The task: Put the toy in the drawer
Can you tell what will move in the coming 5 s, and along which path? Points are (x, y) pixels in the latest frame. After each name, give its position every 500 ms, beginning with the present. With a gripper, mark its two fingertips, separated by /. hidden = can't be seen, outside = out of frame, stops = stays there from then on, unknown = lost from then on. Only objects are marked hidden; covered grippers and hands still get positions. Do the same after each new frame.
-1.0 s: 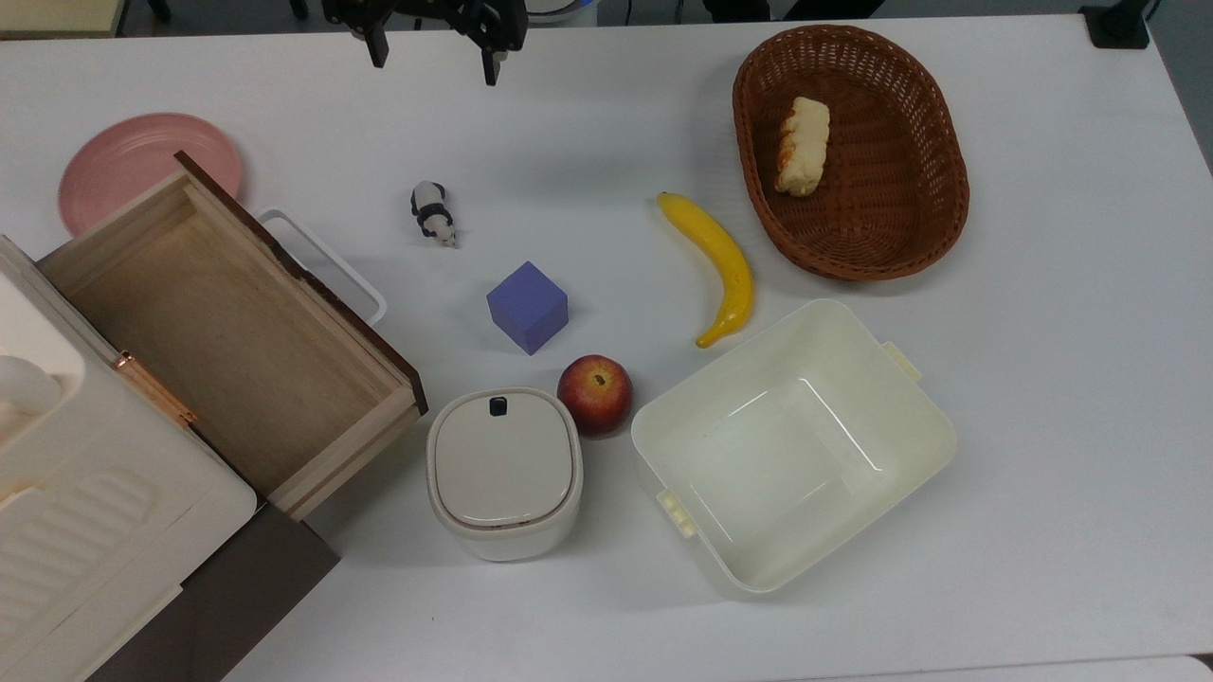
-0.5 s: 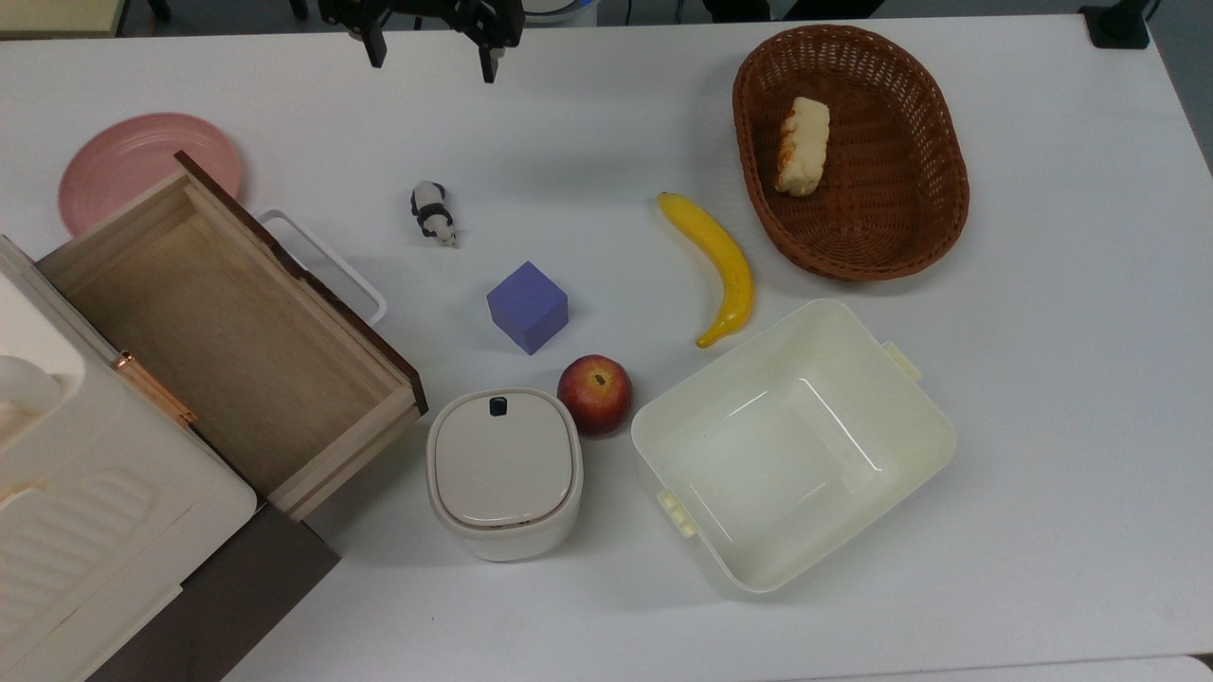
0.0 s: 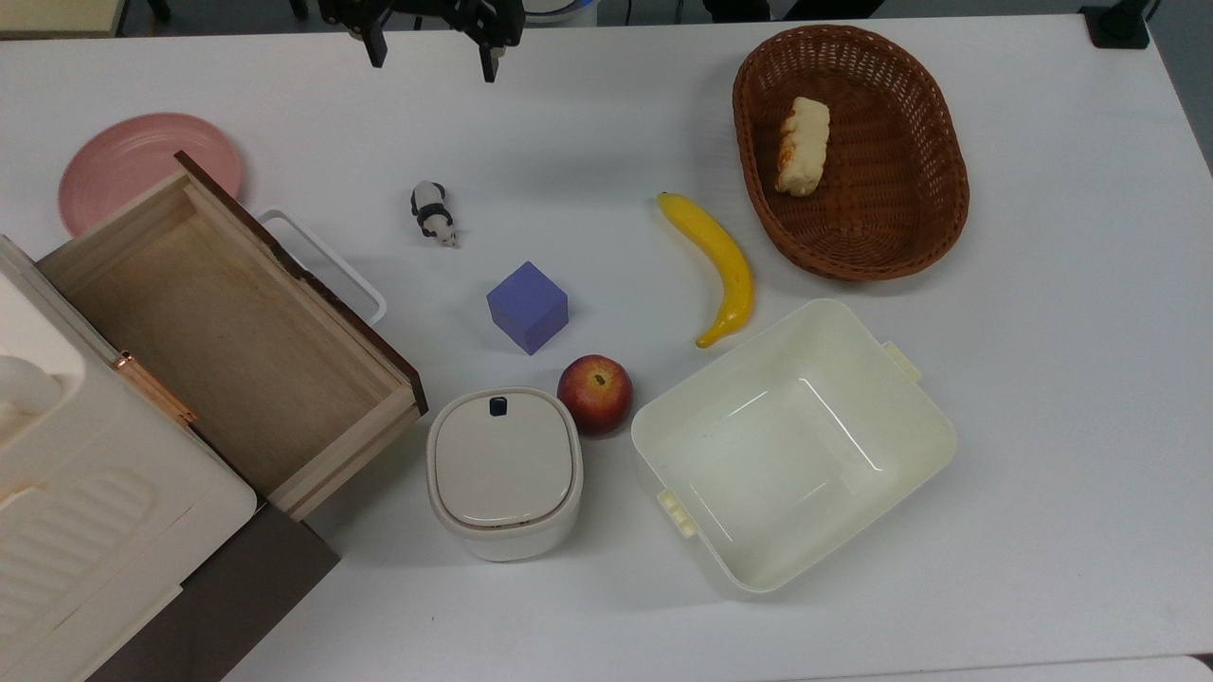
gripper: (384, 60)/(486, 73) (387, 67)/(492, 62) (407, 78)/(504, 70) (395, 105)/(486, 101) (384, 130)/(471, 127) (387, 166)/(469, 161) (391, 192)/(470, 186) (386, 206)/(462, 198) (408, 211)/(438, 209) (408, 212)/(438, 209) (401, 220)/(432, 220)

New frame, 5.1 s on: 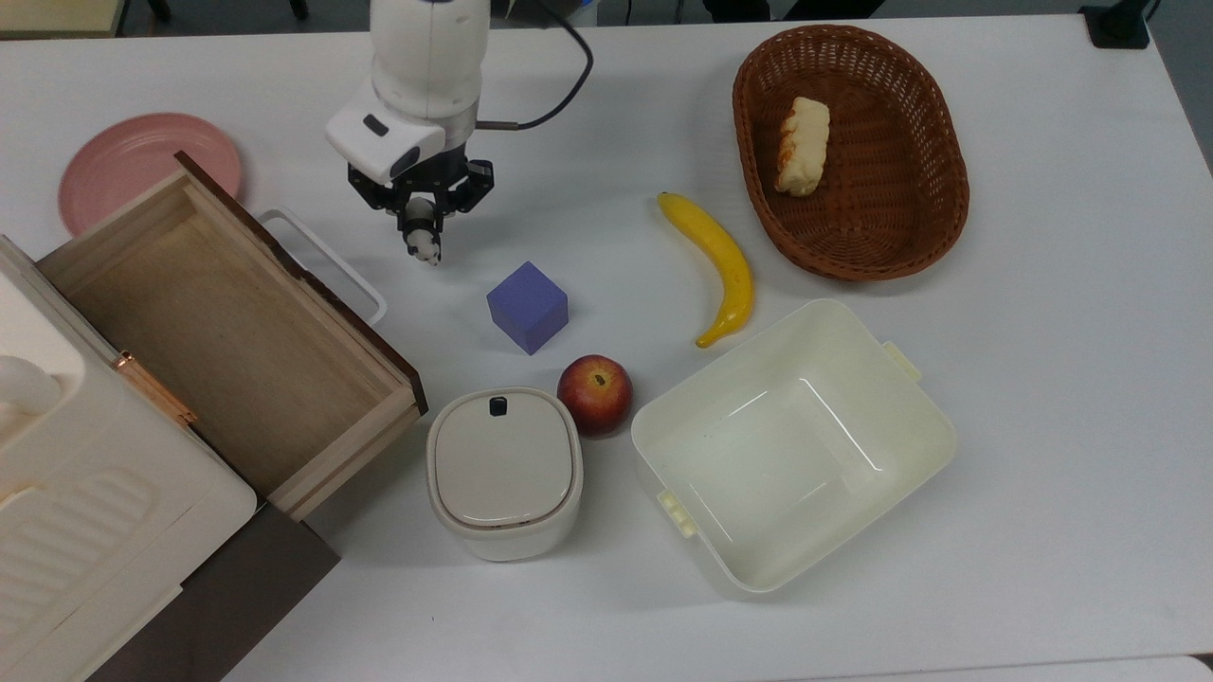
panda toy: (421, 229) (433, 232) (374, 225) (273, 210) (197, 228) (174, 260) (186, 276) (227, 314) (267, 347) (252, 349) (252, 349)
gripper: (403, 224)/(435, 225) (419, 226)/(454, 229) (355, 217)/(393, 223) (261, 198)/(298, 207) (192, 215)/(226, 227) (167, 250)/(201, 263) (177, 262)/(210, 274) (178, 266)/(217, 279) (174, 263)/(228, 281) (209, 173)/(310, 195) (421, 108)/(525, 124)

